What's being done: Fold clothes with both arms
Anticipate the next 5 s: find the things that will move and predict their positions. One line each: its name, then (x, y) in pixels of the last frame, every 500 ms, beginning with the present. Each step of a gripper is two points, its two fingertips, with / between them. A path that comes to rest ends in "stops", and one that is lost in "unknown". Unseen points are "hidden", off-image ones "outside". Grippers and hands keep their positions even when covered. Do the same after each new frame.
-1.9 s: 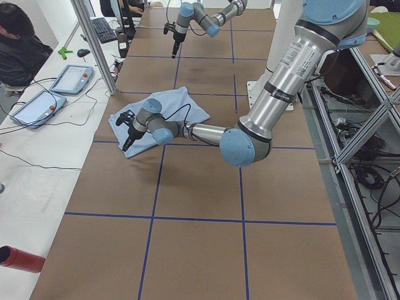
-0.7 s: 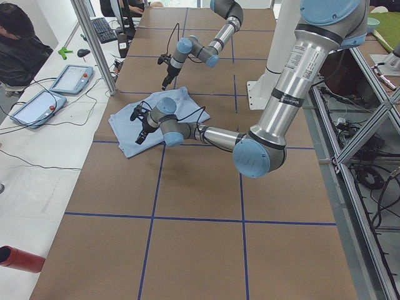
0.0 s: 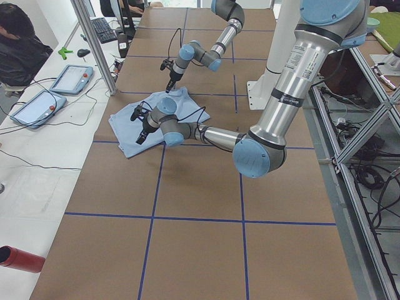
light blue shirt: (157, 119) (157, 119) (157, 119) (157, 119) (160, 117) (173, 103) (185, 94) (193, 91) stops
robot's right gripper: (167, 93)/(170, 89) (168, 93)/(170, 89) (168, 93)/(170, 90) (168, 91)/(168, 91) (171, 85)/(171, 85) (187, 73)/(187, 73) (210, 71)/(210, 71) (220, 72)/(220, 72) (222, 70)/(222, 68) (226, 71)/(226, 66) (228, 75)/(228, 71)

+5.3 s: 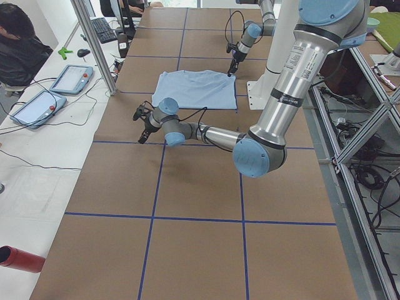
robot's left gripper: (140, 141)/(147, 129) (140, 142)/(147, 129) (141, 142)/(148, 130) (142, 142)/(149, 130) (142, 142)/(149, 130) (143, 142)/(149, 130) (148, 132)/(153, 119) (180, 109)/(182, 95) (215, 98)/(212, 84) (231, 100)/(228, 90) (236, 104)/(232, 95)
robot's right gripper: (229, 77)/(228, 74) (227, 77)/(227, 75) (226, 75)/(226, 75) (224, 73)/(224, 73) (226, 70)/(226, 69) (227, 71)/(227, 70) (223, 68)/(224, 64) (215, 60)/(217, 58) (208, 56)/(211, 55) stops

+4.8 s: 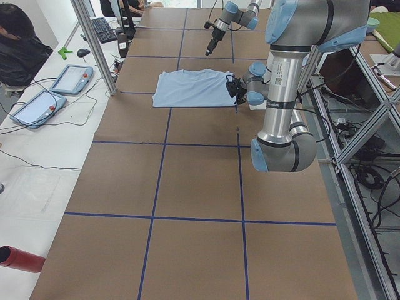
robot's left gripper: (235, 103)/(231, 94) (236, 105)/(232, 96) (236, 107)/(233, 98) (236, 107)/(233, 99) (236, 107)/(233, 99) stops
robot's right gripper: (206, 56)/(209, 55) (206, 56)/(209, 55) (206, 56)/(209, 55) (206, 56)/(209, 55) (206, 56)/(209, 55) (206, 57)/(209, 55) (206, 57)/(209, 55) (206, 57)/(209, 55) (206, 60)/(209, 57) (212, 71)/(217, 66) (218, 74)/(224, 69)

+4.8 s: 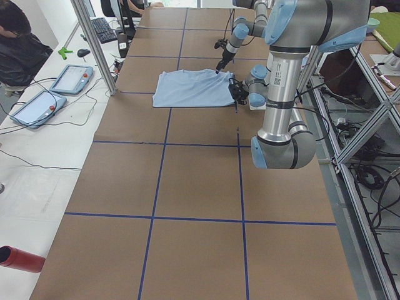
light blue shirt: (195, 89) (195, 89) (195, 89) (195, 89) (195, 89) (195, 89) (195, 89) (199, 88) (204, 86) (207, 85) (202, 87)
robot's left gripper: (235, 102)/(235, 102) (235, 102)/(235, 102) (235, 102)/(235, 102) (235, 102)/(235, 102) (235, 102)/(235, 102) (235, 102)/(235, 102) (235, 102)/(235, 102) (235, 99)/(235, 99) (239, 81)/(239, 80) (241, 68)/(241, 68) (226, 68)/(226, 67)
robot's right gripper: (217, 74)/(222, 69) (218, 74)/(224, 70) (219, 75)/(224, 70) (220, 75)/(225, 71) (221, 75)/(226, 72) (222, 75)/(226, 72) (223, 75)/(224, 74) (223, 74)/(223, 74) (225, 62)/(225, 62) (228, 51)/(228, 50) (219, 54)/(219, 54)

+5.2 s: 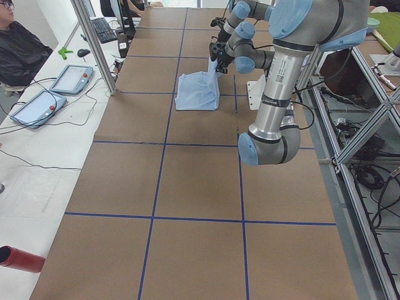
robot's left gripper: (217, 71)/(217, 71) (201, 80)/(201, 80) (188, 90)/(188, 90) (184, 95)/(184, 94) (183, 95)/(183, 95) (183, 96)/(183, 92) (181, 99)/(183, 87) stops
robot's right gripper: (213, 55)/(213, 55) (198, 61)/(199, 61) (190, 68)/(190, 68) (186, 70)/(186, 70) (183, 72)/(184, 72) (179, 73)/(184, 68) (188, 78)/(192, 70) (195, 84)/(196, 75) (193, 87)/(194, 77) (185, 86)/(186, 76) (170, 81)/(172, 71)

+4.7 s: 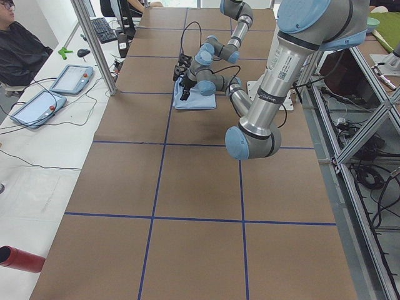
light blue shirt: (194, 91) (194, 91) (194, 91) (194, 91) (193, 91) (193, 91) (193, 91) (192, 91) (192, 91) (190, 89) (186, 84)
green-handled reacher tool: (69, 41) (69, 41) (69, 41) (69, 41) (69, 41) (69, 41) (68, 41) (65, 40) (62, 39) (57, 36) (51, 30)
robot's left gripper: (182, 100)/(183, 87) (182, 99)/(184, 87) (182, 104)/(183, 92) (184, 106)/(184, 94) (181, 109)/(181, 98) (170, 112)/(171, 102) (165, 108)/(166, 97) (165, 105)/(167, 93) (165, 105)/(167, 93) (165, 104)/(167, 93) (168, 103)/(170, 92)
robot's right gripper: (181, 85)/(182, 75) (164, 77)/(167, 67) (159, 70)/(162, 62) (162, 69)/(164, 60) (162, 69)/(165, 60) (163, 69)/(165, 61) (166, 72)/(169, 65) (180, 77)/(182, 69) (182, 80)/(183, 71) (175, 73)/(175, 63) (170, 63)/(170, 55)

